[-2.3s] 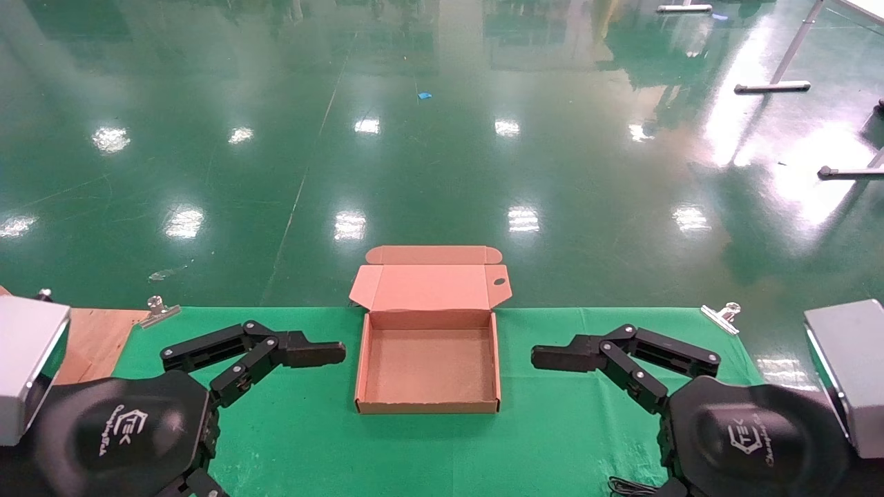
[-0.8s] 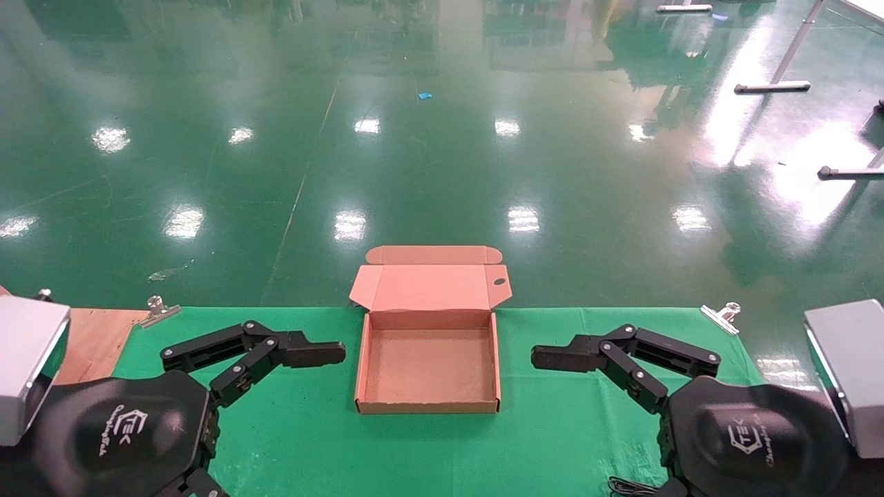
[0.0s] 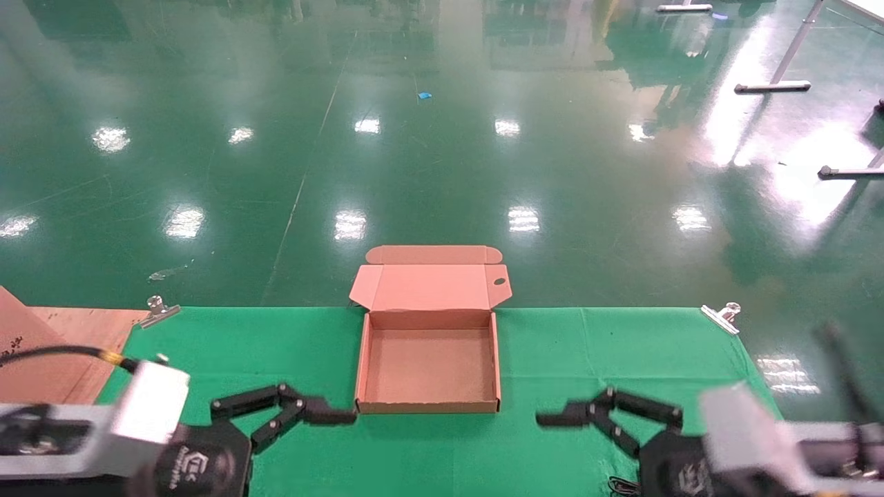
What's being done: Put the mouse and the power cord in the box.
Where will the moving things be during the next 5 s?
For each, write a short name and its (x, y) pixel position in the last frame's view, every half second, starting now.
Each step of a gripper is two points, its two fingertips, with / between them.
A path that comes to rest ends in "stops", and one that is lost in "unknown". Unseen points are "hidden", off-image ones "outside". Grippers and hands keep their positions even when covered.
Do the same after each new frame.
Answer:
black wired mouse: hidden hidden (757, 496) (757, 496) (757, 496) (757, 496) (757, 496) (753, 492) (650, 436) (554, 342) (514, 327)
bundled black power cord: hidden hidden hidden hidden hidden hidden hidden (221, 482) (246, 420) (336, 323) (381, 271)
robot's left gripper: outside/(336, 422) outside/(270, 472) outside/(239, 470) outside/(238, 478) outside/(237, 488) outside outside outside/(217, 495) (237, 419)/(242, 406) (316, 321)/(322, 308) (358, 280)/(364, 267)
robot's right gripper: outside/(544, 456) outside/(603, 471) outside/(626, 458) outside/(637, 469) outside/(638, 472) outside/(641, 491) outside outside/(648, 493) (623, 406)/(621, 400) (551, 308)/(549, 302) (522, 276)/(521, 271)

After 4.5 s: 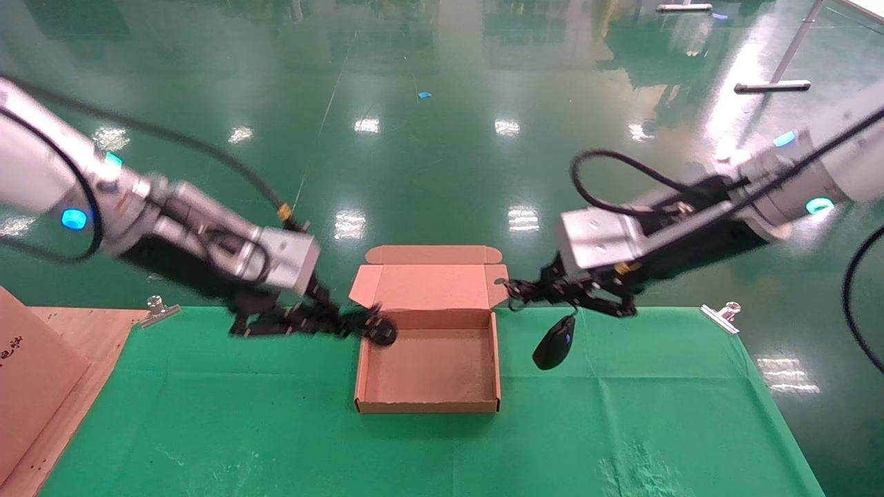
black wired mouse: (554, 342) (514, 327) (537, 346) (561, 365) (571, 372) (565, 371) (547, 353) (465, 346) (429, 353) (415, 362) (411, 371)
bundled black power cord: (336, 323) (381, 271) (392, 281) (402, 291) (417, 321) (430, 358) stops
robot's left gripper: (316, 321)/(322, 308) (358, 280)/(364, 267) (369, 241)/(372, 230) (393, 265)/(395, 255) (405, 314)/(407, 305) (423, 349)/(425, 334) (414, 332)/(412, 299) (318, 294)/(304, 240) (237, 321)/(217, 266) (228, 333)/(209, 280) (231, 333)/(212, 280)
robot's right gripper: (551, 308)/(549, 302) (522, 276)/(521, 271) (526, 276)/(525, 271) (543, 305)/(541, 300) (549, 315)/(548, 310) (550, 315)/(549, 310) (519, 299)/(518, 294) (449, 300)/(448, 295) (404, 307)/(403, 303) (419, 314)/(419, 306) (422, 322)/(420, 299)

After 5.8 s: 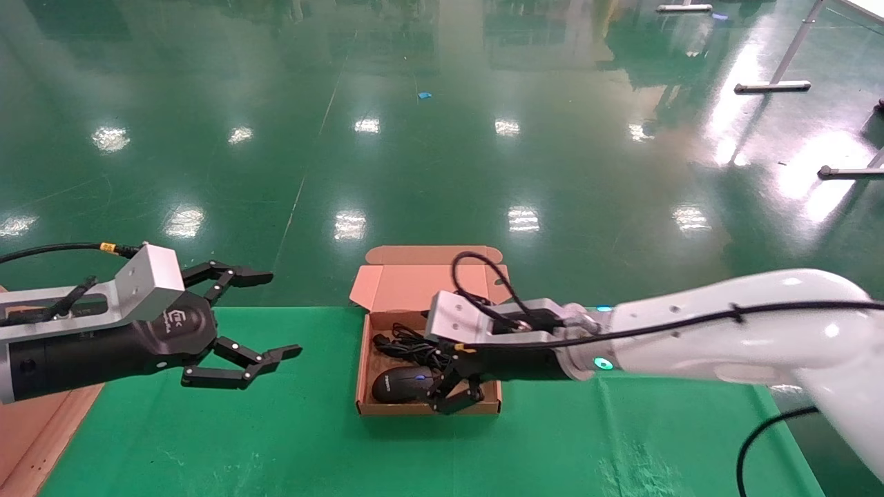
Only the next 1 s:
robot's left gripper: (291, 346)/(272, 286) (321, 370)/(304, 299) (333, 424)/(325, 329)
robot's right gripper: (410, 395)/(421, 339) (420, 417)/(438, 351) (467, 446)/(483, 359)

